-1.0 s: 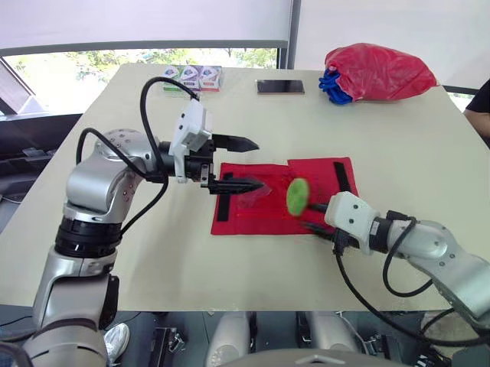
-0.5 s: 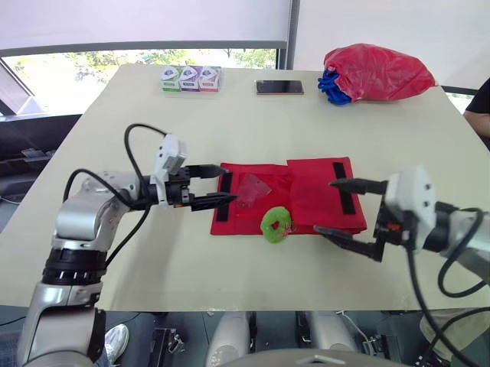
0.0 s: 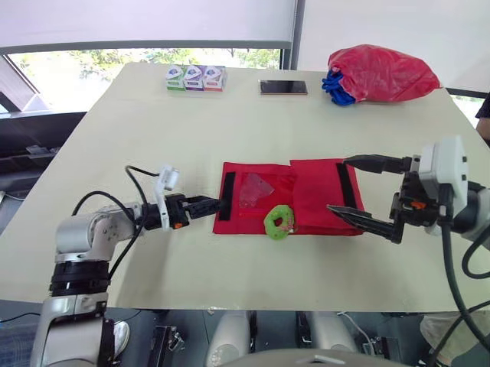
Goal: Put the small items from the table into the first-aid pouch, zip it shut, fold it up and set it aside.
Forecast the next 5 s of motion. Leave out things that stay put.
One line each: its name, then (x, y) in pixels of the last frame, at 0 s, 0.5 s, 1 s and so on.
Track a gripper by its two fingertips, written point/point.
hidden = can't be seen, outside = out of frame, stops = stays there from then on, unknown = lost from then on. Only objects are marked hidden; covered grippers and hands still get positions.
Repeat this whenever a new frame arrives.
red first-aid pouch: (290, 197) (290, 197) (290, 197) (286, 197) (294, 191) (302, 186) (318, 188) (328, 194) (329, 196) stops
green plush donut keychain: (279, 222) (279, 221) (280, 221) (277, 222) (289, 218) (301, 214) (308, 222) (313, 235) stops
left gripper: (223, 202)/(227, 203) (231, 193)/(234, 190) (230, 200)/(232, 197) (228, 201)/(230, 198) (254, 183)/(256, 181) (279, 165)/(282, 163) (309, 164)/(312, 162) (338, 187)/(341, 185) (344, 181)/(348, 184) (350, 175)/(356, 182) (356, 169)/(364, 181)
right gripper: (343, 161)/(326, 206) (342, 152)/(323, 198) (336, 154)/(320, 198) (321, 162)/(311, 187) (312, 176)/(306, 189) (303, 189)/(301, 192) (329, 177)/(326, 180) (428, 197)/(411, 219) (437, 199)/(417, 223) (447, 200)/(422, 227) (456, 202)/(428, 231)

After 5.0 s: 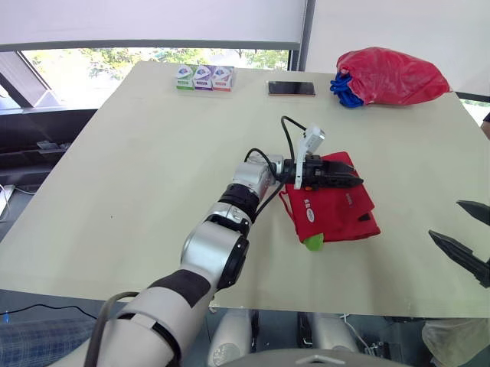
red first-aid pouch: (332, 199) (332, 200) (333, 201) (334, 201) (335, 202) (335, 203) (334, 202) (332, 202) (362, 178) (392, 153) (400, 145)
green plush donut keychain: (313, 236) (314, 237) (315, 238) (317, 238) (317, 238) (318, 237) (317, 237) (316, 238) (338, 195) (359, 152) (363, 135)
left gripper: (356, 169)/(364, 181) (359, 187)/(365, 196) (363, 205)/(366, 211) (361, 210)/(363, 213) (351, 193)/(353, 196) (341, 175)/(343, 179) (301, 166)/(301, 184) (253, 158)/(250, 194) (257, 142)/(257, 178) (260, 127)/(265, 161) (260, 120)/(267, 153)
right gripper: (456, 202)/(428, 231) (456, 202)/(428, 231) (456, 203)/(427, 231) (456, 204)/(427, 232) (455, 206)/(426, 234) (455, 208)/(426, 236) (427, 203)/(404, 225) (393, 197)/(376, 212) (395, 178)/(383, 188) (397, 158)/(391, 164) (388, 152)/(384, 157)

